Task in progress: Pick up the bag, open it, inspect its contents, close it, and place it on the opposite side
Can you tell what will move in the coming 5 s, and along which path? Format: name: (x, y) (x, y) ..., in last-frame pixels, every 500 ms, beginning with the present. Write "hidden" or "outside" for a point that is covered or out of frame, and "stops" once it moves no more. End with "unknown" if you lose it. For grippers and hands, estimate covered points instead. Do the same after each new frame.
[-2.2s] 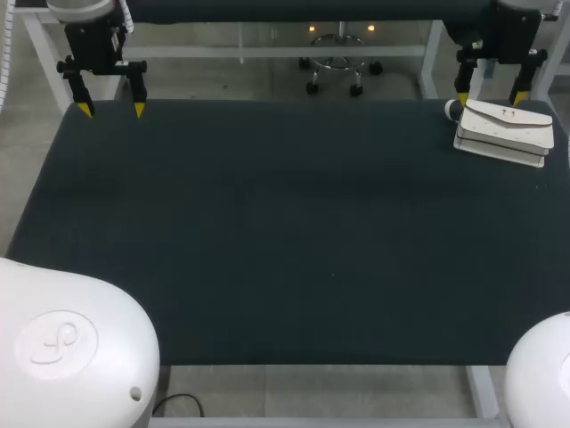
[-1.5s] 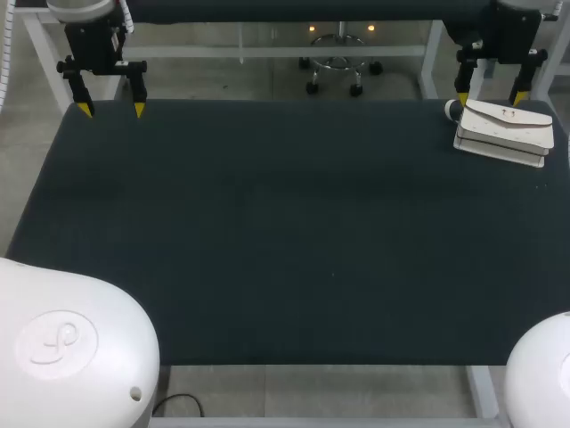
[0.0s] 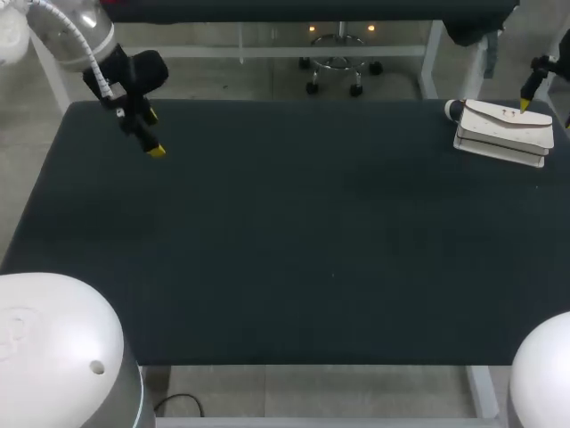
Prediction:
robot's left gripper: (155, 133) (174, 146) (176, 144) (191, 149) stops
robot's right gripper: (548, 116) (560, 126) outside outside (565, 134) (561, 137) (557, 138) (564, 132) (564, 133) outside outside

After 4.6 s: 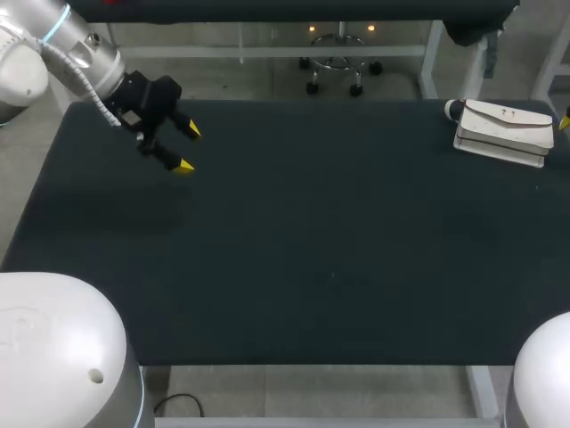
white handbag: (503, 133) (503, 133) (503, 133) (502, 133) (500, 133) (496, 135) (482, 141) (471, 146) (469, 148) stops
robot's right gripper: outside outside (565, 139) (558, 138) (552, 137) (545, 138) (529, 141) (519, 149) (520, 152) (529, 146) (525, 147)

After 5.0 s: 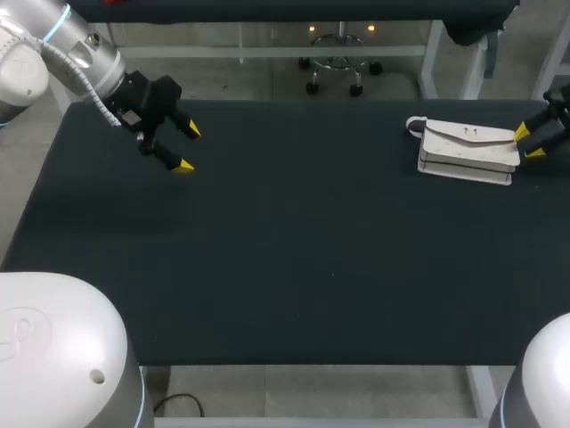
white handbag: (468, 151) (468, 151) (466, 151) (457, 150) (447, 149) (429, 154) (403, 159) (375, 165) (350, 177) (330, 191) (331, 191)
robot's right gripper: (525, 147) (518, 151) (514, 154) (503, 156) (501, 156) (477, 159) (453, 159) (424, 165) (400, 180) (381, 196) (393, 188)

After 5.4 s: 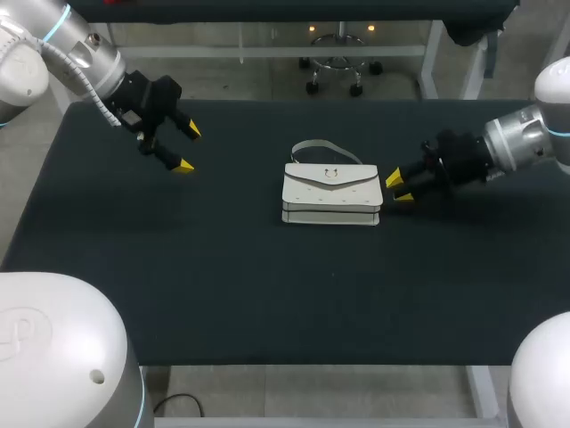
white handbag: (332, 191) (332, 191) (332, 191) (332, 191) (330, 191) (316, 200) (297, 211) (290, 214) stops
robot's right gripper: (397, 191) (386, 192) (379, 191) (376, 194) (376, 194) (363, 207) (340, 217) (336, 220) (337, 219) (345, 216) (355, 207)

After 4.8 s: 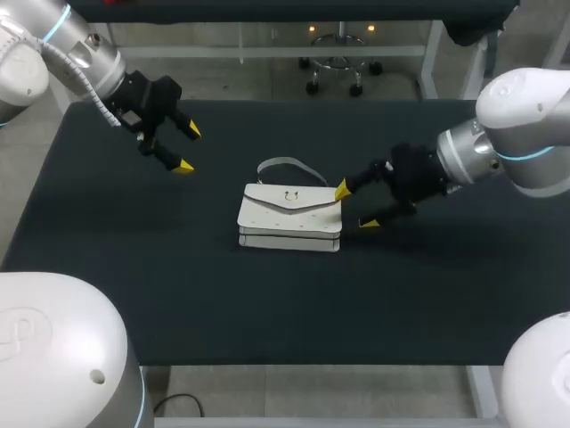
robot's left gripper: (190, 149) (194, 148) (192, 147) (197, 143) (199, 141) (215, 139) (223, 148) (227, 156) (231, 165) (235, 169) (242, 169)
robot's right gripper: (354, 210) (355, 205) (345, 192) (331, 190) (328, 197) (317, 202) (315, 221) (316, 231) (319, 231) (318, 227) (323, 227)

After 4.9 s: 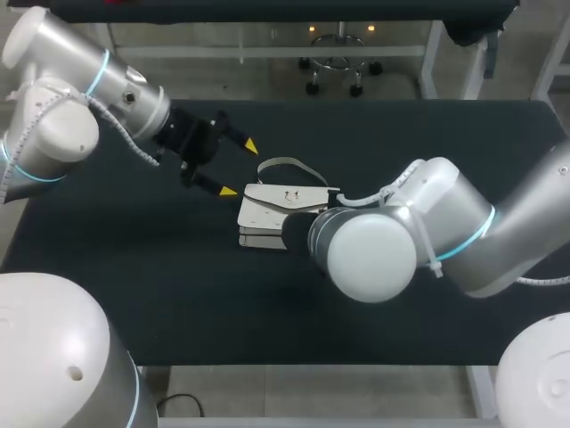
robot's left gripper: (240, 169) (244, 170) (248, 170) (260, 185) (262, 197) (269, 197) (276, 195) (277, 189) (275, 166) (276, 165) (280, 173)

